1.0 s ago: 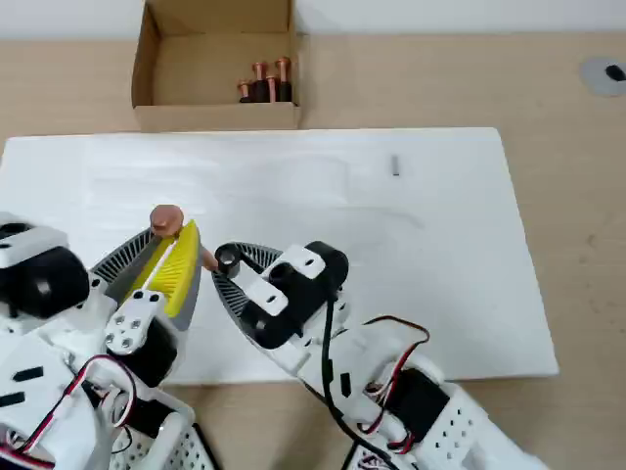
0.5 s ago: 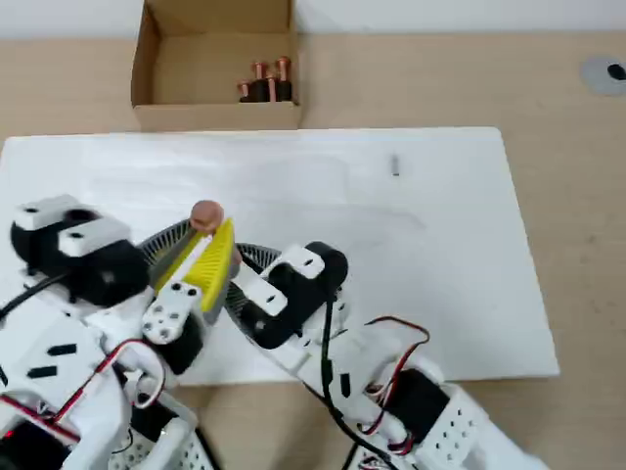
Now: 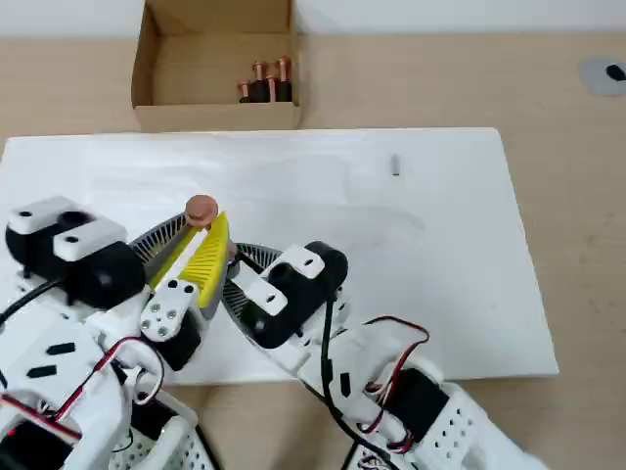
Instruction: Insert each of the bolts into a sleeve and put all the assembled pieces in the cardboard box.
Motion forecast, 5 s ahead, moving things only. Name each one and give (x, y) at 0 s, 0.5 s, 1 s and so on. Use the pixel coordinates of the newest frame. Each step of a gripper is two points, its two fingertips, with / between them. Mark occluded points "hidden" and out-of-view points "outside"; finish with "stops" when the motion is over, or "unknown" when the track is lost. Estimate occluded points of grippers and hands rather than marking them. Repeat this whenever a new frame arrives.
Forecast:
copper bolt: (212, 226) (217, 225) (222, 234) (220, 252) (232, 260) (256, 173) (243, 61) (220, 50) (210, 62) (189, 70) (175, 73)
black sleeve: (230, 261) hidden hidden hidden (241, 266) hidden hidden hidden hidden hidden (174, 75)
left gripper: (197, 213)/(224, 211) (202, 213)/(228, 212) (207, 220)/(232, 222) (204, 241)/(231, 245) (174, 240)/(213, 246) (131, 229)/(152, 233) (100, 224)/(106, 225) (103, 227)/(110, 228) (111, 223)/(118, 224) (111, 218)/(118, 219) (114, 217)/(121, 217)
right gripper: (212, 268)/(231, 244) (212, 268)/(231, 244) (211, 269)/(229, 245) (208, 272)/(226, 248) (216, 268)/(235, 245) (240, 179)/(260, 160) (231, 70)/(252, 56) (209, 55)/(229, 45) (206, 65)/(233, 54) (206, 66)/(275, 43) (232, 65)/(317, 38)

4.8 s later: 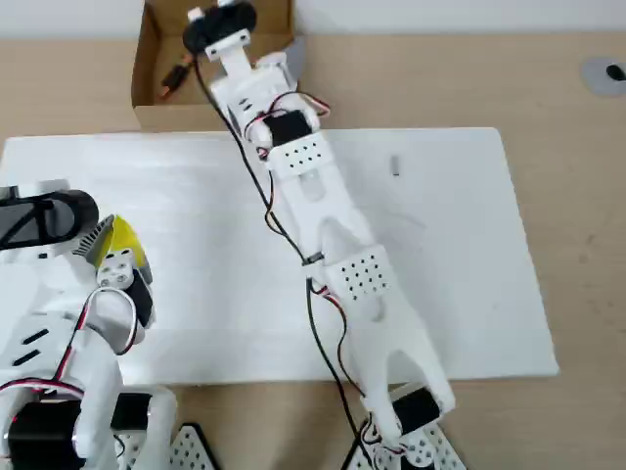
copper bolt: (177, 75) (173, 70) (201, 77) (225, 85) stops
black sleeve: (175, 77) (172, 72) (200, 79) (222, 88) stops
left gripper: (111, 215)/(118, 215) (118, 220)/(125, 220) (137, 248)/(143, 248) (145, 263)/(150, 263) (156, 279)/(162, 279) (165, 296)/(172, 296) (169, 303)/(176, 304) stops
right gripper: (206, 67)/(300, 36) (271, 63)/(342, 41) (351, 44)/(381, 35) (386, 65)/(407, 60) (397, 188)/(415, 183) (388, 266)/(402, 263) (381, 298)/(394, 294) (379, 310)/(393, 306) stops

